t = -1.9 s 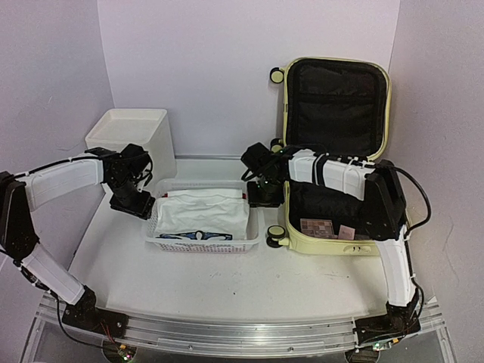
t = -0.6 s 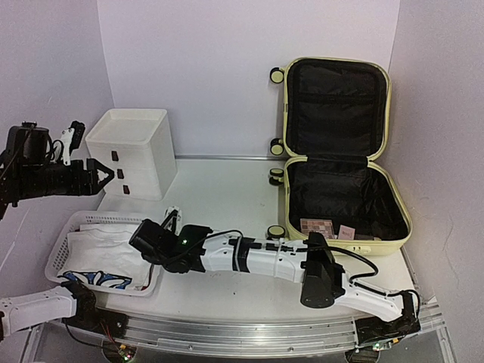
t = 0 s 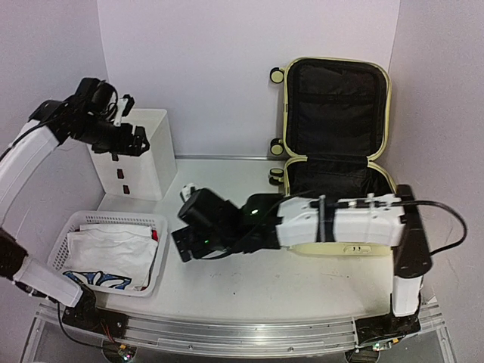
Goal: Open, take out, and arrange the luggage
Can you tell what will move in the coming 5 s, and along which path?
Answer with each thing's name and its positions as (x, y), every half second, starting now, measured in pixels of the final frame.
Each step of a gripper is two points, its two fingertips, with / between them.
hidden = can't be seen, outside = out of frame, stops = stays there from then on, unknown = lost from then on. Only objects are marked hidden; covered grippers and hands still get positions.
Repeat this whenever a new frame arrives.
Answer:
white drawer cabinet: (134, 154) (134, 154) (136, 154) (168, 156) (200, 158) (212, 158) stops
white drawer with brown handle: (118, 157) (118, 157) (122, 158) (157, 160) (192, 162) (206, 163) stops
robot's left gripper: (119, 146)/(147, 148) (145, 129)/(164, 131) (157, 134)/(161, 134) (200, 138)/(204, 138) (238, 140)/(243, 141) (249, 131)/(261, 130) (229, 138)/(253, 145) (185, 176)/(201, 178) (192, 168)/(208, 170) (197, 159)/(207, 159) (201, 161)/(209, 162)
robot's right gripper: (179, 242)/(212, 227) (269, 232)/(302, 217) (292, 225)/(326, 213) (294, 229)/(328, 219) (305, 230)/(338, 222) (313, 231)/(346, 224) (311, 234)/(345, 225) (306, 232)/(340, 222) stops

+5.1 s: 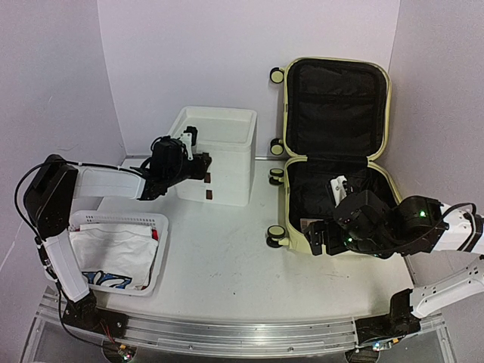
white drawer with brown handle: (209, 160) (209, 160) (209, 166) (206, 172) stops
robot's left gripper: (202, 159)/(209, 160) (205, 160)/(205, 160) (200, 172)/(200, 172) (193, 185)/(200, 184) (167, 181)/(184, 184) (149, 171)/(172, 169) (151, 177)/(174, 174) (152, 175)/(175, 172) stops
robot's right gripper: (306, 232)/(339, 224) (302, 235)/(336, 226) (299, 236)/(333, 225) (301, 222)/(334, 212) (320, 212)/(349, 209) (324, 210)/(342, 222) (325, 210)/(337, 223) (324, 207)/(331, 219) (324, 211)/(331, 223) (324, 219)/(328, 226) (323, 218)/(326, 225)

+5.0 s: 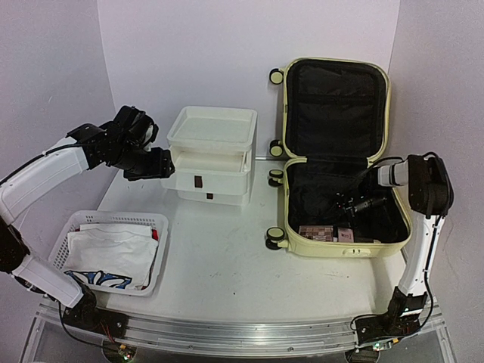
white drawer cabinet: (214, 155) (214, 155) (214, 155) (214, 155) (214, 155) (214, 155) (214, 155) (214, 155) (214, 155) (217, 157) (223, 159)
white drawer with brown handle: (206, 172) (206, 172) (206, 172) (206, 172) (206, 172) (206, 172) (206, 172) (206, 172) (206, 173) (211, 174) (225, 178)
eyeshadow palette: (315, 234) (318, 234) (320, 232) (319, 230) (311, 225) (309, 223) (307, 219) (304, 216) (303, 215) (307, 214) (318, 195)
robot's left gripper: (150, 173)/(173, 170) (151, 174)/(174, 171) (156, 175)/(179, 173) (156, 175)/(179, 173) (156, 175)/(178, 173) (155, 175)/(178, 173) (146, 135)/(165, 126) (166, 146)/(181, 136) (171, 146)/(180, 138) (174, 149)/(184, 140) (182, 158)/(193, 149)
robot's right gripper: (323, 218)/(326, 225) (329, 220)/(339, 234) (331, 225)/(344, 239) (327, 222)/(338, 235) (323, 216)/(327, 224) (318, 212)/(324, 222) (310, 212)/(315, 219) (311, 210)/(313, 215) (311, 210)/(313, 214) (317, 209)/(319, 211) (330, 188)/(332, 191)

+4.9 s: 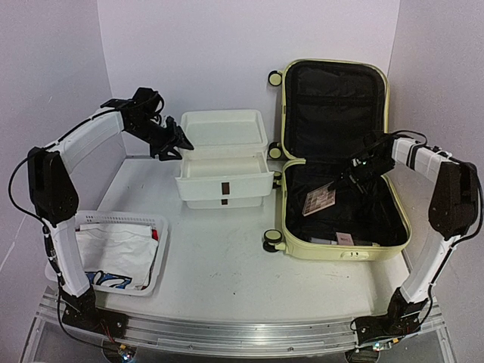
eyeshadow palette: (319, 199) (307, 166) (282, 149) (253, 135) (244, 150) (238, 157) (237, 159) (242, 156) (244, 162) (241, 168) (241, 168)
robot's left gripper: (183, 158)/(193, 149) (171, 146)/(185, 135) (155, 142)/(171, 134) (146, 160)/(162, 153) (137, 159)/(153, 151) (133, 156)/(149, 148) (129, 157)/(145, 149) (127, 158)/(143, 149) (126, 157)/(142, 149) (127, 158)/(144, 151) (125, 159)/(146, 152)
robot's right gripper: (329, 190)/(331, 192) (319, 159)/(321, 162) (299, 139)/(301, 142) (272, 126)/(274, 130) (257, 146)/(258, 150) (245, 154)/(246, 157) (243, 155)/(243, 158) (245, 151)/(247, 159) (242, 148)/(248, 164) (244, 140)/(254, 157) (318, 182)/(349, 186)

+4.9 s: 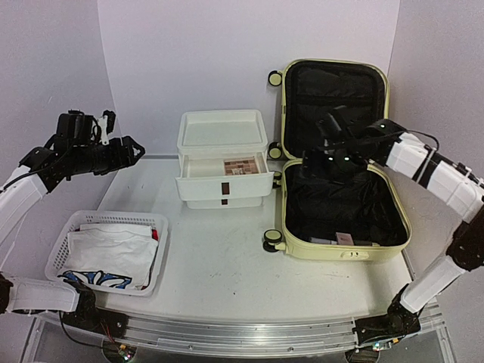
small pink box: (345, 240) (345, 240) (345, 240) (345, 240) (345, 240) (346, 240) (347, 240) (347, 240) (347, 240) (348, 239) (343, 230)
robot's left gripper: (123, 158)/(143, 151) (138, 172)/(159, 163) (127, 179)/(149, 168) (130, 187)/(151, 177) (132, 184)/(153, 174) (131, 184)/(153, 173) (129, 179)/(150, 168) (128, 180)/(149, 169) (129, 181)/(150, 169) (129, 181)/(150, 170) (132, 183)/(153, 172)
robot's right gripper: (301, 173)/(331, 180) (315, 219)/(339, 228) (334, 224)/(351, 236) (340, 229)/(365, 236) (334, 238)/(355, 241) (337, 239)/(353, 240) (342, 227)/(358, 230) (333, 234)/(358, 240) (334, 233)/(359, 239) (336, 243)/(354, 245) (334, 225)/(348, 229)

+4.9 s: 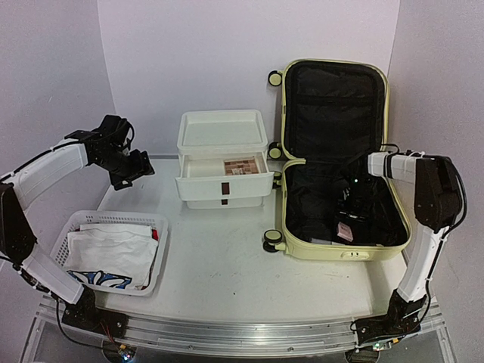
small pink box: (345, 231) (328, 219) (327, 218) (324, 218) (312, 217) (301, 215) (301, 216) (311, 214) (321, 199) (308, 175) (249, 155)
robot's left gripper: (132, 183)/(153, 172) (135, 180)/(156, 169) (135, 180)/(156, 169) (136, 179)/(157, 169) (136, 178)/(157, 167) (137, 177)/(158, 166) (137, 177)/(158, 166) (136, 178)/(157, 167) (139, 176)/(159, 165) (147, 182)/(164, 178) (152, 184)/(167, 178)
robot's right gripper: (335, 229)/(350, 232) (318, 214)/(337, 217) (322, 206)/(340, 218) (325, 207)/(333, 218) (320, 207)/(325, 217) (299, 209)/(303, 216) (299, 212)/(301, 215) (311, 209)/(313, 211) (330, 192)/(333, 194) (321, 155)/(323, 157) (243, 142)/(246, 144)

